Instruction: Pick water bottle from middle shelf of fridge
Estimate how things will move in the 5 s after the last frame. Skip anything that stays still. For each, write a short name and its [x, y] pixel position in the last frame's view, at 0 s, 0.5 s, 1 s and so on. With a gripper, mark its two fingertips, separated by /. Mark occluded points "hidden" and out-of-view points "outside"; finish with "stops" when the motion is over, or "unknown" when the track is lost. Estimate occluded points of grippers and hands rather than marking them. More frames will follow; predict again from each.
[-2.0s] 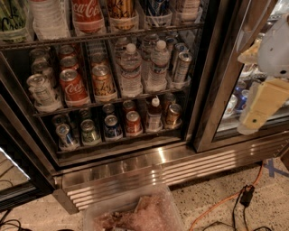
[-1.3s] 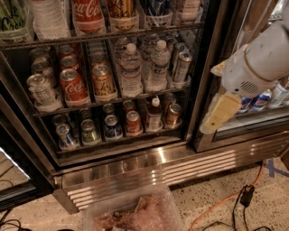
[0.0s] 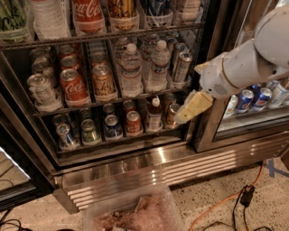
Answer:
robot gripper with yellow fingers: [177, 121]/[195, 69] [156, 115]/[179, 70] [142, 113]/[169, 72] [135, 112]/[165, 75] [136, 113]/[170, 82] [138, 115]/[177, 88] [142, 114]/[184, 86] [144, 111]/[188, 84] [142, 108]/[187, 83] [139, 105]/[184, 81] [136, 101]/[182, 79]

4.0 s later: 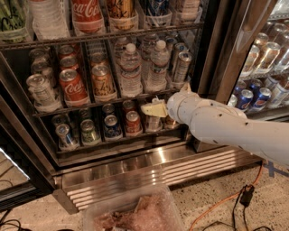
robot gripper with yellow fingers: [142, 108]/[187, 83] [139, 105]/[184, 81] [136, 101]/[182, 79] [136, 96]/[177, 77] [143, 90]/[172, 76] [148, 85]/[173, 73] [147, 81]/[175, 70] [146, 79]/[173, 69] [142, 77]/[169, 67] [143, 75]/[167, 67] [144, 73]/[165, 66]

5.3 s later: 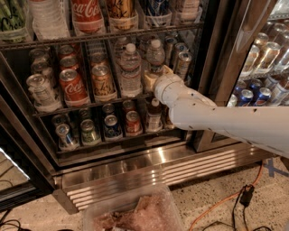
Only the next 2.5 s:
clear water bottle with white cap: [154, 65] [154, 65] [160, 58] [171, 57] [177, 68] [175, 77]
clear water bottle with white cap: [148, 53] [148, 53] [149, 55] [152, 64] [155, 69] [155, 68]
robot gripper with yellow fingers: [145, 72]/[164, 66] [145, 71]/[164, 65] [150, 64]/[171, 57] [158, 62]/[181, 55] [164, 78]/[187, 69] [163, 88]/[186, 77]

